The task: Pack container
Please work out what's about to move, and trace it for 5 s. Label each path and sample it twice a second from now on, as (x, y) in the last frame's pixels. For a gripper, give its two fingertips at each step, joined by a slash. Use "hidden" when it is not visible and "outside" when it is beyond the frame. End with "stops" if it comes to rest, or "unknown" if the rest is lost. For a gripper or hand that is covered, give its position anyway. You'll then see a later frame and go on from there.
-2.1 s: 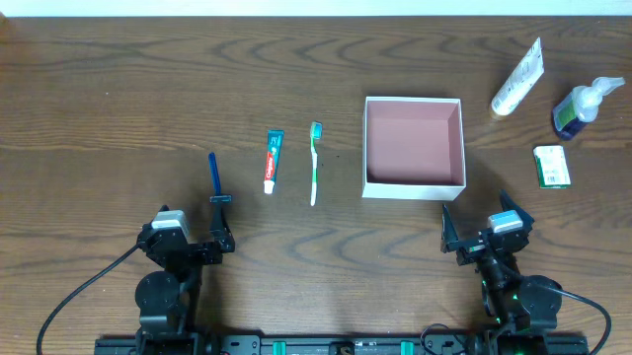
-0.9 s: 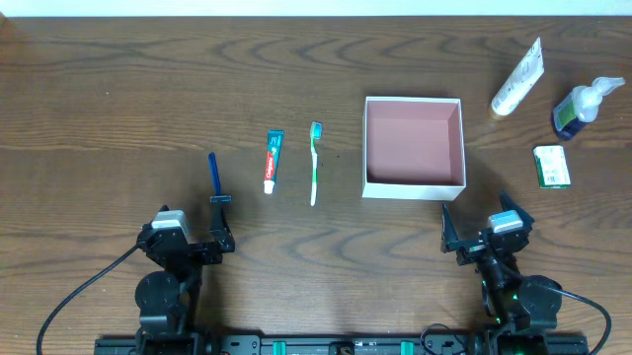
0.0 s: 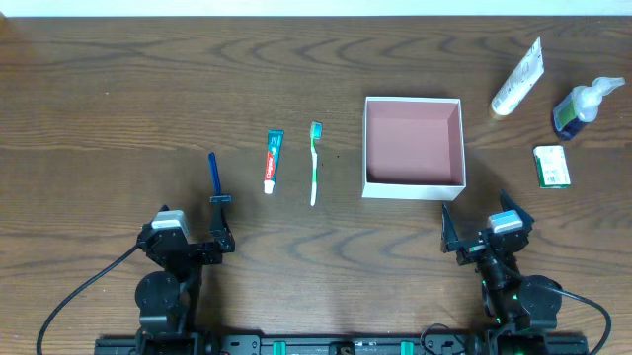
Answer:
white lotion tube: (518, 81) (518, 81) (518, 81) (518, 81) (518, 81) (518, 81) (518, 81) (519, 84) (522, 88) (501, 74) (459, 60)
robot's right gripper: (444, 205)/(497, 192) (442, 204)/(495, 188) (464, 169)/(533, 144) (494, 60)/(553, 43) (533, 41)/(587, 41) (530, 42)/(583, 39) (515, 64)/(547, 62) (524, 65)/(537, 66) (529, 66)/(531, 66) (541, 31)/(542, 32) (454, 48)/(455, 47)

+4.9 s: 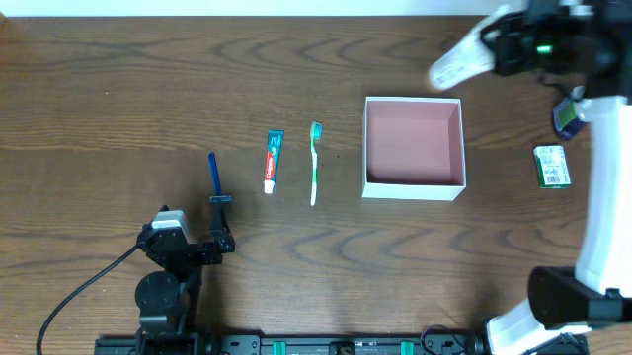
white lotion tube: (470, 53) (415, 89) (387, 102) stops
robot's right gripper: (477, 38)/(479, 37) (409, 76)/(410, 75) (381, 85)/(382, 84) (377, 85)/(385, 82) (374, 66)/(388, 60) (554, 3)/(595, 1) (594, 49)/outside (604, 69)/outside (573, 96)/(625, 101) (574, 96)/(624, 97) (565, 96)/(611, 97)

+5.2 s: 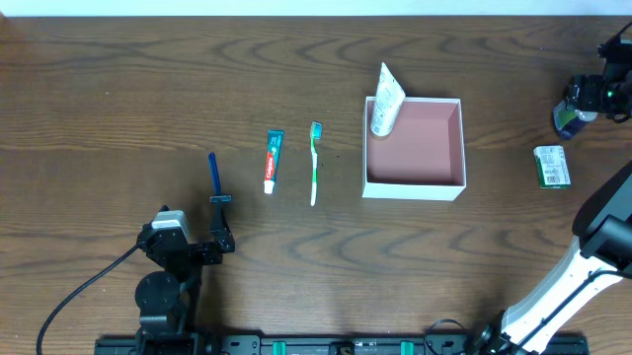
blue soap pump bottle: (581, 108) (580, 107) (582, 105) (576, 72) (510, 60) (451, 77) (428, 92) (427, 93) (427, 97) (428, 100) (427, 105)
robot's right gripper: (567, 93)/(607, 95) (572, 91)/(595, 94) (573, 90)/(596, 94) (585, 43)/(612, 46) (484, 41)/(508, 42) (426, 59)/(449, 59) (416, 74)/(438, 75) (416, 77)/(439, 78) (419, 87)/(441, 88) (419, 93)/(442, 94) (419, 95)/(441, 96)

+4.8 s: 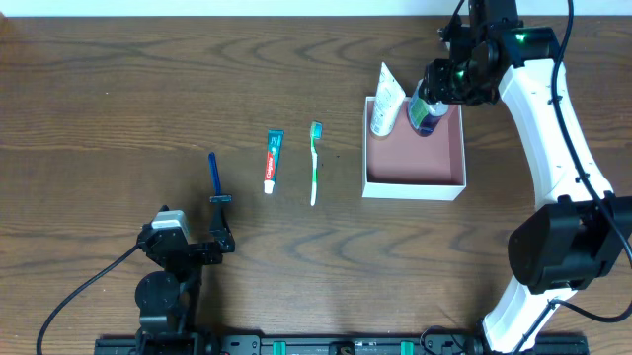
blue soap pump bottle: (430, 105) (424, 106) (424, 110) (421, 113) (418, 116) stops
robot's right gripper: (420, 94)/(443, 95) (414, 97)/(436, 98) (414, 100)/(437, 100) (409, 109)/(431, 109) (406, 107)/(431, 108) (405, 102)/(435, 102) (500, 45)/(560, 55) (560, 111)/(619, 120) (533, 149)/(583, 136) (539, 156)/(587, 147) (532, 166)/(577, 161)

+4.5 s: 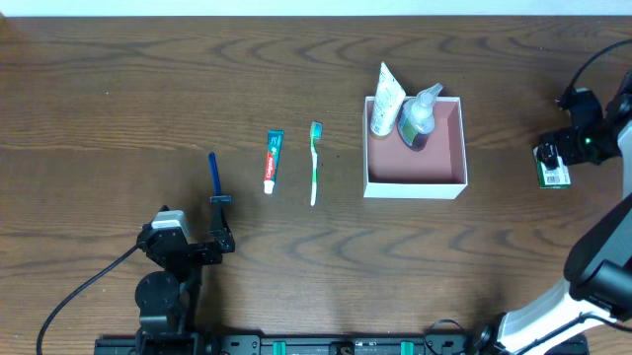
small green and white soap box: (552, 167) (552, 167) (552, 167) (552, 167) (551, 162) (516, 129) (464, 110) (452, 111) (451, 113) (446, 133) (440, 157)
robot's right gripper: (539, 156)/(587, 147) (532, 166)/(577, 161) (528, 177)/(570, 175) (539, 177)/(566, 176) (540, 172)/(565, 173) (492, 117)/(516, 115) (441, 116)/(464, 112) (437, 120)/(460, 116) (436, 120)/(462, 116) (436, 120)/(462, 116) (468, 93)/(507, 93)

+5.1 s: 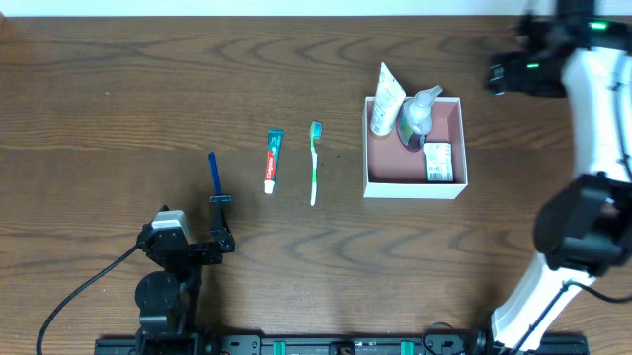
robot's left gripper: (169, 208)/(218, 202) (169, 208)/(218, 202) (169, 208)/(218, 202) (184, 185)/(234, 191) (218, 126)/(262, 128) (244, 138)/(288, 139) (242, 162)/(284, 161) (242, 164)/(284, 163) stops
robot's right gripper: (493, 83)/(539, 88) (531, 116)/(575, 136) stops

